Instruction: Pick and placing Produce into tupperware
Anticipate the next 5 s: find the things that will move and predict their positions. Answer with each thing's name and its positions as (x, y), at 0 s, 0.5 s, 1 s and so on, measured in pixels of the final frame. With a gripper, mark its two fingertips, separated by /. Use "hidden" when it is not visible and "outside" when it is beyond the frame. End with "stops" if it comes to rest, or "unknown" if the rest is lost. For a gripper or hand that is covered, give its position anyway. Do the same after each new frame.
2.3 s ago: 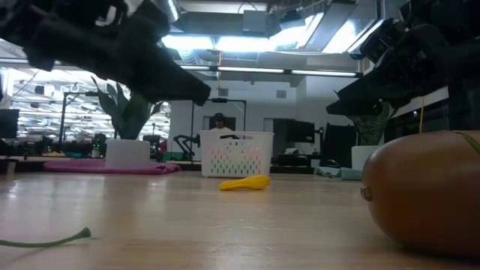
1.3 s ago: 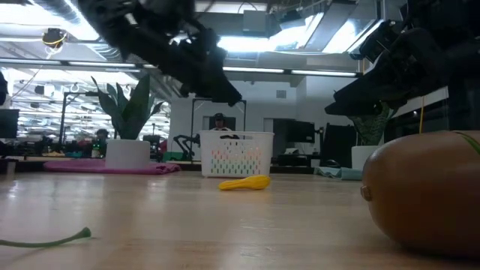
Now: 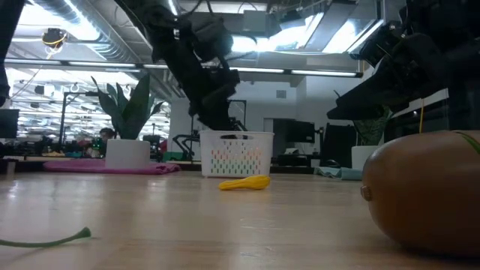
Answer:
robot's left gripper: (230, 137)/(233, 137) (234, 131)/(240, 131) (227, 80)/(229, 76) (164, 36)/(155, 24) (139, 47)/(127, 37) (138, 48)/(125, 37) (138, 50)/(125, 40) (137, 56)/(123, 46) stops
robot's right gripper: (337, 107)/(329, 118) (338, 108)/(329, 119) (337, 108)/(329, 118) (326, 76)/(315, 89) (289, 83)/(279, 90) (289, 92)/(274, 98) (286, 103)/(272, 108) (276, 168)/(262, 162) (258, 191)/(246, 180) (257, 198)/(249, 188) (262, 210)/(255, 200)

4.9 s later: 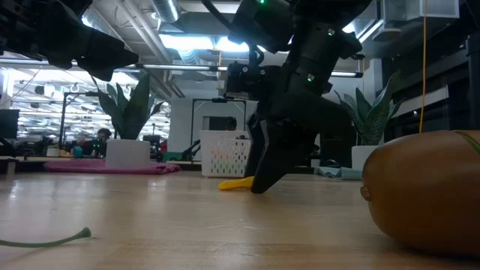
yellow toy squash: (246, 183) (244, 184) (244, 176) (254, 149) (274, 118) (285, 101) (296, 83) (291, 80) (274, 85) (241, 94) (243, 104)
robot's left gripper: (137, 57)/(123, 47) (137, 57)/(123, 47) (137, 57)/(123, 47) (137, 57)/(123, 46) (143, 61)/(132, 52) (146, 62)/(136, 53) (153, 69)/(147, 61) (161, 76)/(158, 70) (161, 79)/(158, 74) (158, 87)/(156, 83) (158, 87)/(156, 83)
robot's right gripper: (261, 210)/(253, 199) (261, 209)/(258, 206) (253, 198)/(253, 198) (258, 157)/(258, 157) (276, 110)/(276, 110) (301, 76)/(301, 76) (300, 78)/(300, 78) (299, 86)/(299, 86) (273, 90)/(273, 90) (241, 98)/(241, 98) (239, 112)/(239, 112)

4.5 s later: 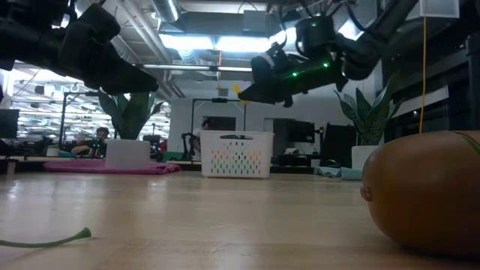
yellow toy squash: (241, 94) (243, 104) (249, 113) (241, 124) (235, 131) hidden hidden hidden hidden hidden hidden
robot's left gripper: (158, 87)/(156, 83) (158, 87)/(156, 83) (158, 87)/(156, 83) (158, 87)/(156, 83) (158, 88)/(156, 84) (158, 88)/(156, 84) (158, 88)/(156, 84) (158, 87)/(155, 83) (143, 72)/(130, 65) (105, 66)/(80, 50) (18, 85)/outside
robot's right gripper: (241, 98)/(241, 98) (239, 112)/(239, 112) (251, 118)/(251, 118) (247, 117)/(247, 117) (237, 146)/(237, 146) (235, 147)/(235, 147) (234, 146)/(237, 147) (247, 117)/(250, 119) (273, 82)/(273, 86) (287, 78)/(286, 83) (289, 74)/(286, 80)

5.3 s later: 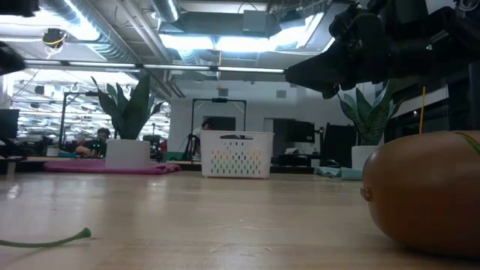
robot's right gripper: (289, 74)/(286, 80) (294, 67)/(290, 74) (297, 64)/(292, 72) (297, 64)/(292, 72) (297, 66)/(293, 73) (305, 59)/(299, 68) (308, 56)/(301, 65) stops

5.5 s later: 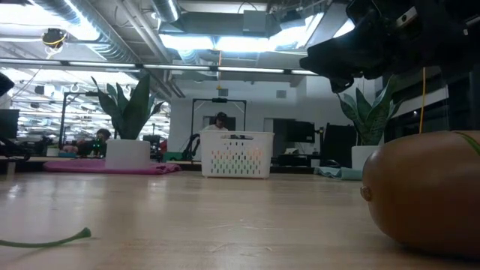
small red fruit: hidden hidden (117, 94) (193, 84) (213, 90) (217, 99) (221, 108) (222, 115) (221, 119) hidden hidden
robot's left gripper: outside (27, 124)/(7, 118) (131, 96)/(123, 92) (203, 89)/(203, 87) (217, 91)/(219, 90) (221, 101)/(223, 99) (229, 115)/(231, 114) (221, 117)/(222, 116) (224, 123)/(225, 122) (230, 130)/(232, 129) (230, 130)/(232, 129)
robot's right gripper: (309, 56)/(301, 65) (309, 56)/(301, 65) (309, 56)/(301, 65) (299, 66)/(297, 73) (296, 71)/(297, 77) (297, 72)/(297, 79) (300, 87)/(300, 92) (304, 101)/(304, 106) (304, 102)/(304, 107) (305, 104)/(305, 109) (306, 106)/(306, 110)

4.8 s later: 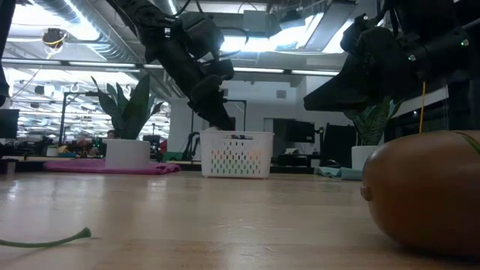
robot's left gripper: (230, 130)/(232, 130) (224, 122)/(225, 121) (194, 78)/(194, 73) (148, 64)/(144, 55) (136, 49)/(130, 39) (129, 38)/(120, 25) (132, 53)/(122, 43) (124, 48)/(112, 38) stops
robot's right gripper: (305, 104)/(305, 109) (306, 106)/(305, 110) (304, 100)/(304, 111) (302, 65)/(296, 81) (347, 29)/(330, 59) (369, 47)/(348, 72) (417, 13)/(366, 73) outside/(393, 136) outside/(404, 167) outside/(392, 225) outside/(399, 239)

